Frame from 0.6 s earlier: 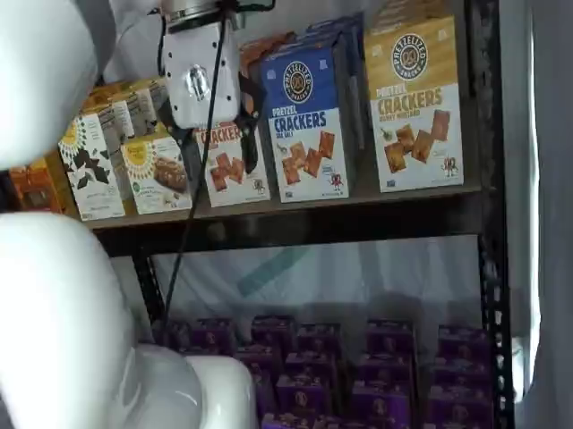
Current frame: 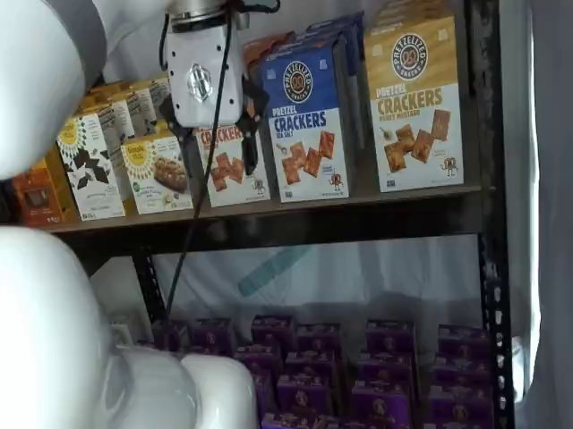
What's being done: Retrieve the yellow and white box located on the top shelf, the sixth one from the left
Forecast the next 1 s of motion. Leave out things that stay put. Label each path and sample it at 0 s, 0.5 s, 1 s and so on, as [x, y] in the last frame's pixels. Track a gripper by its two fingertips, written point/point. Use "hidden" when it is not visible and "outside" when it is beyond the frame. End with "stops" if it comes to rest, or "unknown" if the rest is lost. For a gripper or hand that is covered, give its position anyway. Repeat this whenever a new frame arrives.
white gripper with black fingers: [193, 180]/[250, 174] [214, 179]/[271, 168] [253, 170]/[310, 155]

